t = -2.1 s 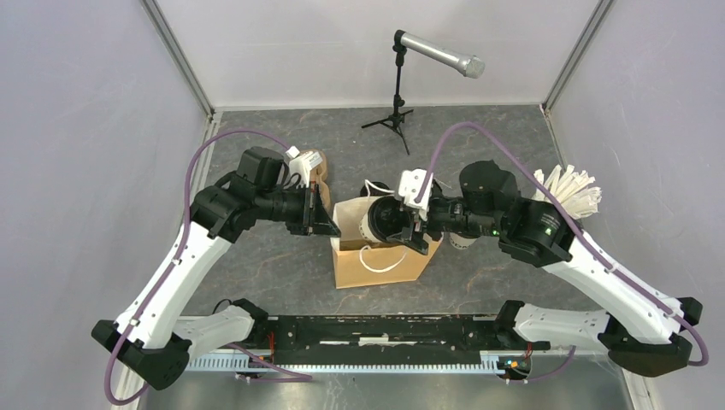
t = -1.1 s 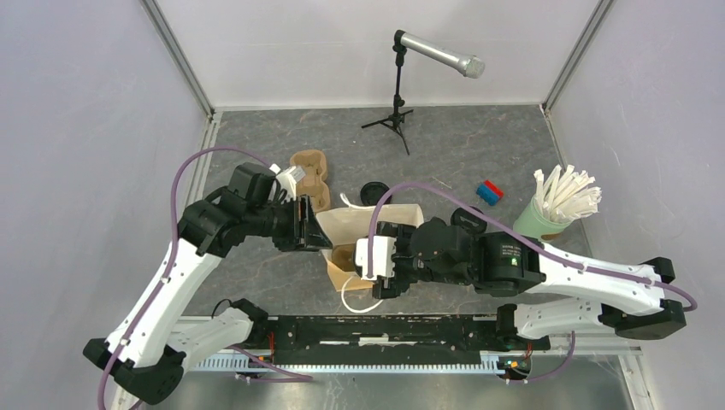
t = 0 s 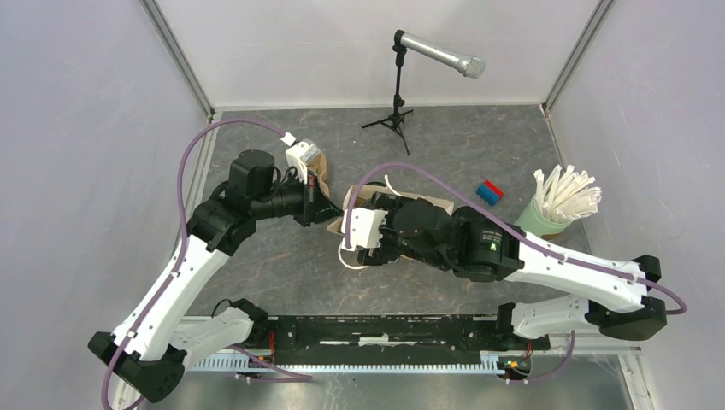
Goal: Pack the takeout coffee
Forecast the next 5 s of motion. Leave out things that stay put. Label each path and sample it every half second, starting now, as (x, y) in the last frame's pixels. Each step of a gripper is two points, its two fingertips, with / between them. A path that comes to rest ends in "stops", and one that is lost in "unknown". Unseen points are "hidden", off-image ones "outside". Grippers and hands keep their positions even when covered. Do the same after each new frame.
brown paper bag: (391, 223) (385, 220) (385, 219) (391, 221) (388, 232) (388, 239) (386, 244) (384, 246) (385, 245) (385, 240) (385, 236)
robot's left gripper: (343, 212)/(343, 212) (342, 221)/(342, 221) (344, 227)/(344, 227) (344, 215)/(345, 217) (326, 221)/(338, 227) (326, 238)/(339, 243) (328, 238)/(339, 241) (333, 248)/(333, 248) stops
robot's right gripper: (370, 237)/(378, 202) (376, 224)/(384, 190) (372, 221)/(378, 187) (379, 234)/(381, 201) (386, 248)/(389, 215) (379, 256)/(382, 223) (376, 260)/(379, 228) (369, 258)/(370, 227) (362, 254)/(362, 224) (368, 253)/(366, 223) (369, 247)/(364, 218)

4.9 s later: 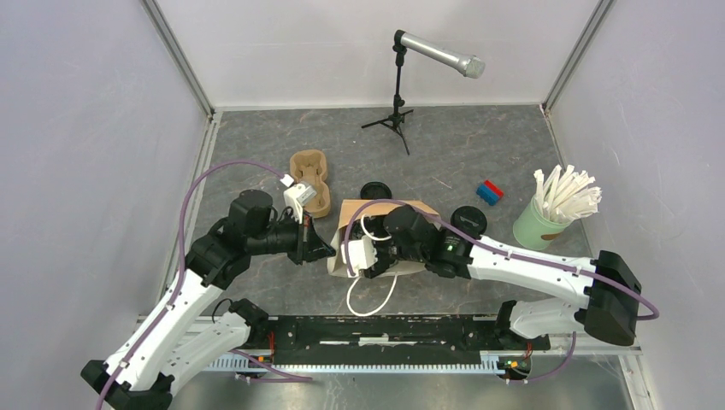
brown paper bag: (385, 238) (384, 232) (383, 228) (382, 225) (381, 222) (382, 220) (383, 220) (383, 218) (382, 216) stops
white coffee cup with black lid: (365, 231) (365, 227) (365, 224) (364, 222) (364, 219) (364, 218) (364, 216) stops
robot's left gripper: (335, 251)/(335, 251) (335, 250)/(335, 250) (328, 239)/(334, 240) (327, 238)/(337, 239) (334, 237)/(334, 237) stops
robot's right gripper: (369, 249)/(365, 220) (367, 247)/(360, 219) (366, 245)/(360, 218) (363, 238)/(358, 210) (361, 234)/(357, 207) (362, 231)/(356, 205) (361, 231)/(355, 205) (362, 226)/(357, 201) (362, 224)/(357, 199) stops

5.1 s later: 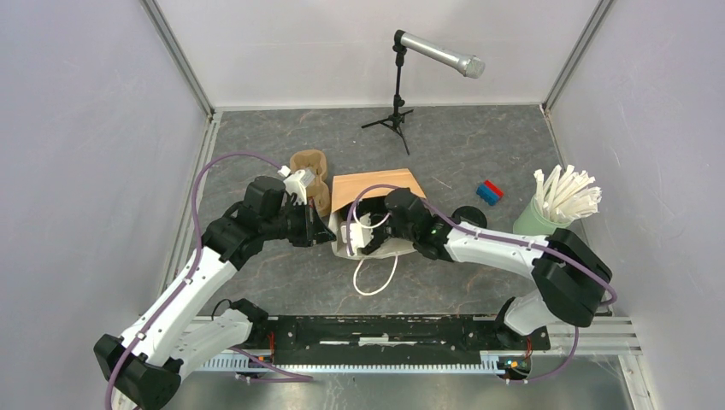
robot's left gripper: (335, 237)/(335, 237) (336, 237)/(336, 237) (336, 237)/(336, 237) (336, 237)/(336, 237) (334, 233)/(334, 233) (334, 230)/(334, 230) (337, 226)/(337, 226) (335, 221)/(335, 221) (328, 225)/(328, 225) stops
robot's right gripper: (365, 222)/(361, 193) (370, 222)/(367, 199) (359, 215)/(358, 204) (355, 210)/(355, 200) (363, 216)/(364, 197) (381, 233)/(382, 207) (396, 223)/(410, 192) (400, 207)/(421, 177) (421, 169)/(455, 150) (451, 202)/(484, 193) (452, 215)/(485, 208)

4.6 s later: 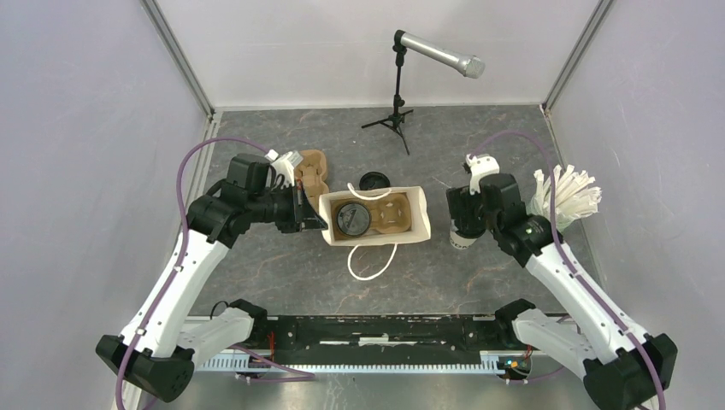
white coffee cup with black lid: (467, 227) (467, 227) (467, 227) (467, 227) (467, 227) (470, 199) (456, 176) (440, 172) (419, 178) (398, 189) (400, 203)
robot's left gripper: (327, 226)/(327, 226) (326, 226)/(326, 226) (327, 226)/(327, 226) (327, 226)/(327, 226) (328, 225)/(328, 225) (328, 224)/(328, 224) (329, 223)/(329, 223) (329, 220)/(329, 220) (333, 221)/(333, 221) (334, 221)/(334, 221) (336, 214)/(336, 214)
robot's right gripper: (452, 212)/(484, 204) (452, 214)/(485, 207) (455, 217)/(487, 212) (455, 220)/(485, 214) (456, 219)/(484, 213) (461, 198)/(490, 188) (454, 164)/(482, 143) (436, 180)/(458, 153) (425, 179)/(444, 148) (394, 200)/(408, 168) (395, 215)/(407, 183)

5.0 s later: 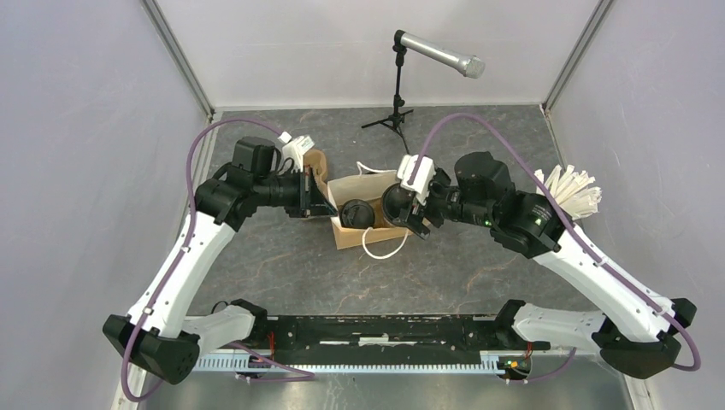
brown paper bag: (375, 211) (379, 221) (381, 224) (381, 227) (381, 229) (381, 231) (381, 234) (382, 239) (383, 241) (384, 239) (385, 236)
white coffee cup with black lid: (357, 217) (360, 222) (361, 223) (361, 225) (361, 226) stops
white coffee cup with black lid: (400, 204) (389, 221) (387, 229) (384, 231) (387, 233) (394, 234) (399, 236) stops
robot's left gripper: (336, 212)/(336, 212) (324, 211)/(332, 211) (319, 232)/(331, 231) (321, 232)/(333, 231) (334, 231)/(334, 231) (333, 230)/(333, 230) (338, 244)/(338, 244) (338, 244)/(339, 246) (333, 242)/(339, 246) (336, 246)/(340, 249) (340, 248)/(340, 248)
robot's right gripper: (395, 218)/(406, 185) (384, 238)/(394, 204) (379, 244)/(389, 211) (371, 246)/(381, 212) (366, 253)/(374, 219) (386, 253)/(391, 218) (394, 256)/(393, 223) (397, 261)/(393, 230) (397, 262)/(395, 232) (400, 260)/(399, 230) (402, 256)/(401, 226)

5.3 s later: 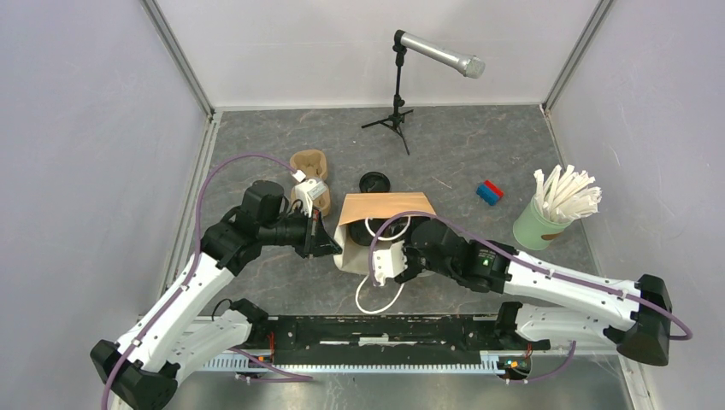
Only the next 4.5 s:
robot's right gripper: (405, 249)/(401, 220) (400, 246)/(394, 217) (399, 239)/(394, 211) (393, 238)/(388, 210) (394, 237)/(389, 209) (395, 235)/(391, 207) (398, 232)/(395, 204) (396, 231)/(393, 203) (399, 236)/(394, 208) (398, 238)/(393, 210)

